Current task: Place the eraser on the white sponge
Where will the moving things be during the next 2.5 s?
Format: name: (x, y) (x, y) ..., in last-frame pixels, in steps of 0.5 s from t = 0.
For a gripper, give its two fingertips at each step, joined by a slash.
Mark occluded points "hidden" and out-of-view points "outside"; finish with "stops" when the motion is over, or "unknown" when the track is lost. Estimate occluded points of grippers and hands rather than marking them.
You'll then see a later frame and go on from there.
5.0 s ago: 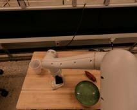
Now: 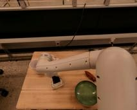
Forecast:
robot's right gripper: (55, 78)/(54, 78) (55, 78)/(54, 78) (55, 78)/(54, 78) (55, 78)/(54, 78) (56, 78)/(53, 79) (60, 78)/(51, 82)

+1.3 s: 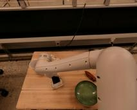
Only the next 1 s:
robot's right gripper: (55, 78)/(54, 78) (55, 78)/(54, 78) (58, 79)/(52, 81)

